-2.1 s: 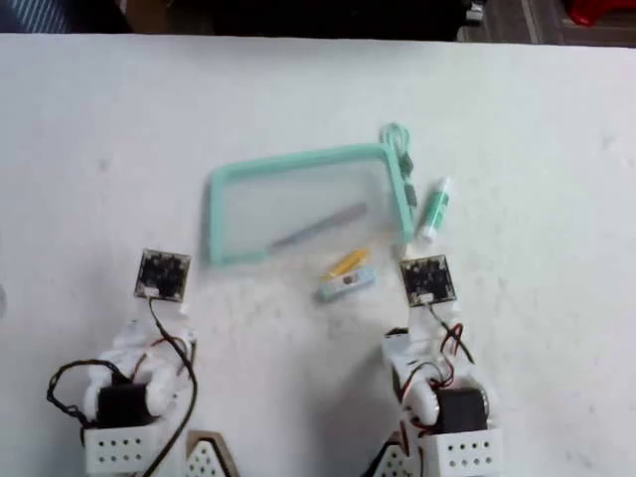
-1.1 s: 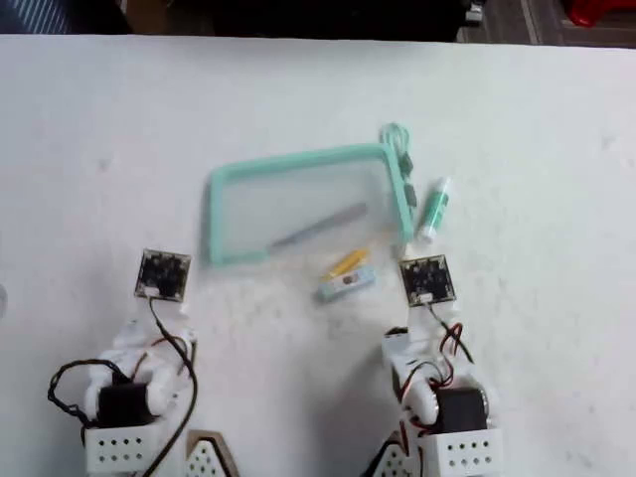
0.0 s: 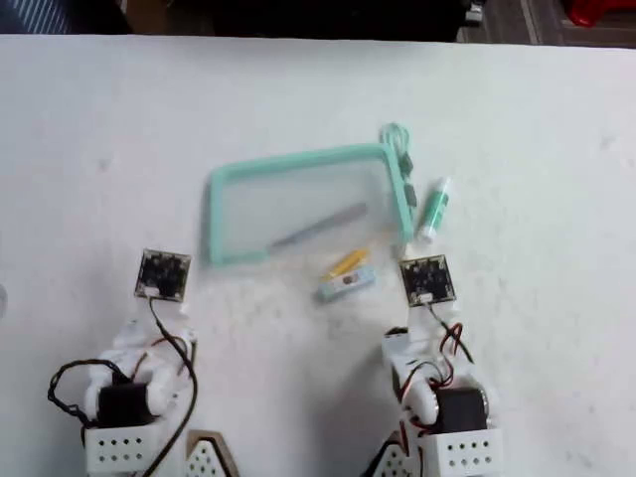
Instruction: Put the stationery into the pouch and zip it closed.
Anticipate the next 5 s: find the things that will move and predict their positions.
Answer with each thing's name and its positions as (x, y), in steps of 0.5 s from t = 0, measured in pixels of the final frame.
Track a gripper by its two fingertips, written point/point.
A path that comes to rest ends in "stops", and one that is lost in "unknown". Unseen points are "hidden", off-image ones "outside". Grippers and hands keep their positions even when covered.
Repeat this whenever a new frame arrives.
translucent teal zipper pouch: (308, 206) (308, 206) (308, 206) (308, 206) (308, 206) (308, 206) (308, 206) (308, 206) (307, 206) (305, 206) (293, 209)
left gripper: (167, 289)/(173, 290) (167, 289)/(173, 290) (171, 278)/(177, 279) (197, 266)/(202, 269) (239, 239)/(242, 243) (219, 228)/(229, 234) (200, 217)/(216, 224) (196, 201)/(215, 207) stops
right gripper: (411, 309)/(418, 308) (411, 309)/(418, 308) (427, 302)/(434, 302) (489, 288)/(496, 290) (483, 288)/(491, 287) (455, 266)/(469, 262) (428, 243)/(447, 236) (438, 156)/(466, 151) (427, 128)/(459, 124) (403, 138)/(433, 134) (382, 145)/(406, 140)

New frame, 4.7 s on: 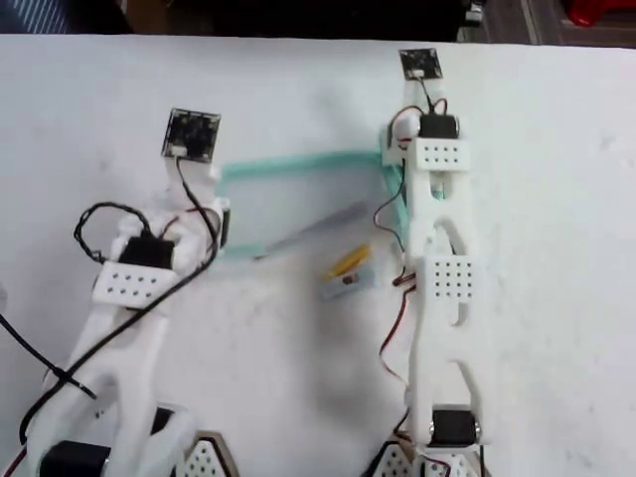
translucent teal zipper pouch: (304, 207) (285, 211) (285, 211) (288, 191) (286, 176) (262, 177) (239, 178) (219, 184) (212, 212) (207, 234) (211, 236)
left gripper: (196, 197)/(215, 202) (196, 200)/(216, 205) (196, 200)/(216, 205) (210, 203)/(244, 219) (223, 206)/(268, 231) (233, 210)/(272, 235) (242, 213)/(276, 240) (246, 217)/(277, 243) (229, 225)/(264, 243) (215, 231)/(251, 244) (211, 234)/(241, 246)
right gripper: (394, 142)/(422, 138) (374, 146)/(396, 141) (375, 146)/(383, 144) (394, 95)/(402, 92) (398, 61)/(407, 57) (342, 92)/(353, 86) (286, 123)/(298, 116) (241, 148)/(254, 139) (240, 149)/(253, 140) (239, 152)/(252, 144) (239, 169)/(252, 159)

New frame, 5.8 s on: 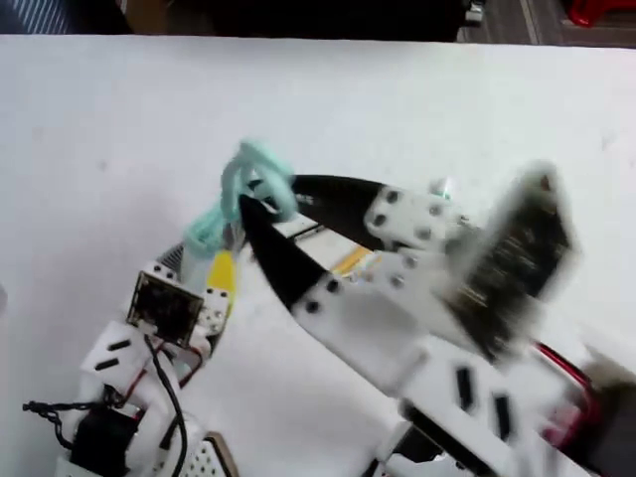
translucent teal zipper pouch: (218, 238) (213, 243) (217, 247) (224, 252) (240, 259) (252, 261) (247, 249) (237, 230) (229, 229) (220, 231) (213, 237)
left gripper: (205, 240)/(226, 249) (207, 241)/(228, 251) (210, 243)/(230, 250) (215, 250)/(236, 257) (231, 261)/(250, 273) (243, 266)/(259, 280) (236, 248)/(254, 256) (224, 218)/(244, 217) (214, 212)/(234, 210) (204, 212)/(224, 210) (197, 215)/(217, 214)
right gripper: (240, 196)/(251, 184) (230, 139)/(241, 131) (271, 71)/(281, 67) (295, 46)/(304, 43) (311, 48)/(319, 44) (345, 48)/(353, 45) (359, 80)/(368, 74) (352, 132)/(364, 121) (332, 160)/(350, 145) (309, 182)/(332, 165) (283, 202)/(311, 181)

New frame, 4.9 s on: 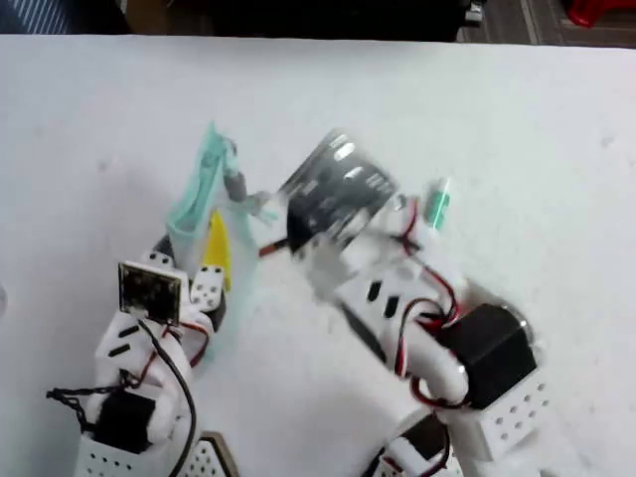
translucent teal zipper pouch: (214, 234) (212, 248) (210, 263) (212, 268) (222, 258) (221, 251) stops
left gripper: (197, 213)/(216, 210) (197, 226)/(224, 231) (197, 240)/(232, 253) (200, 247)/(240, 262) (207, 242)/(246, 253) (202, 241)/(223, 246) (200, 240)/(233, 242) (200, 240)/(235, 244) (202, 239)/(236, 242) stops
right gripper: (290, 200)/(318, 180) (257, 209)/(282, 188) (223, 217)/(245, 196) (209, 216)/(228, 196) (224, 198)/(238, 185) (222, 194)/(236, 182) (294, 144)/(318, 132) (325, 188)/(353, 174) (324, 210)/(349, 194) (324, 233)/(345, 215) (326, 235)/(346, 214)

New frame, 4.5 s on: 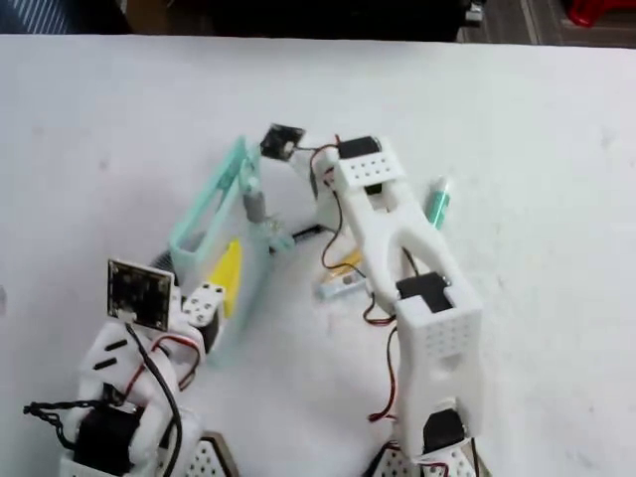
black and red pen: (310, 232) (311, 229) (312, 230) (313, 203) (319, 205) (326, 195) (337, 167) (360, 116) (354, 48) (301, 55) (228, 91)
left gripper: (204, 237)/(237, 240) (204, 237)/(238, 237) (204, 237)/(238, 237) (204, 237)/(238, 237) (204, 237)/(238, 237) (204, 237)/(242, 239) (204, 237)/(252, 241) (201, 237)/(259, 245) (198, 236)/(258, 247) (198, 236)/(257, 247) (201, 237)/(263, 249)
right gripper: (324, 233)/(345, 215) (326, 235)/(346, 214) (324, 231)/(338, 213) (324, 213)/(333, 201) (327, 213)/(334, 203) (331, 202)/(338, 193) (338, 173)/(344, 165) (358, 125)/(366, 118) (339, 32)/(351, 26) (291, 73)/(308, 64) (228, 120)/(244, 110)

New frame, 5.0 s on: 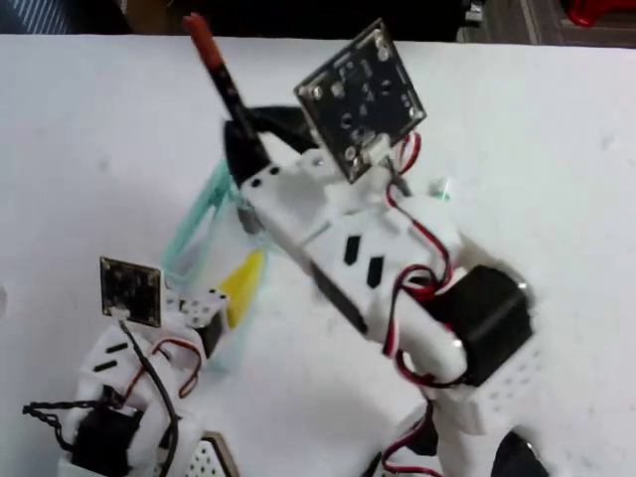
black and red pen: (228, 91) (164, 142) (199, 187) (202, 239) hidden hidden hidden hidden hidden hidden hidden
left gripper: (201, 237)/(263, 249) (210, 244)/(271, 258) stops
right gripper: (228, 120)/(244, 110) (158, 159)/(173, 145) (188, 198)/(202, 180) (209, 187)/(245, 153) (346, 133)/(395, 114) (425, 139)/(473, 135) (413, 206)/(456, 201) (396, 214)/(438, 207) (394, 216)/(436, 209) (407, 218)/(444, 212) (412, 219)/(445, 214)

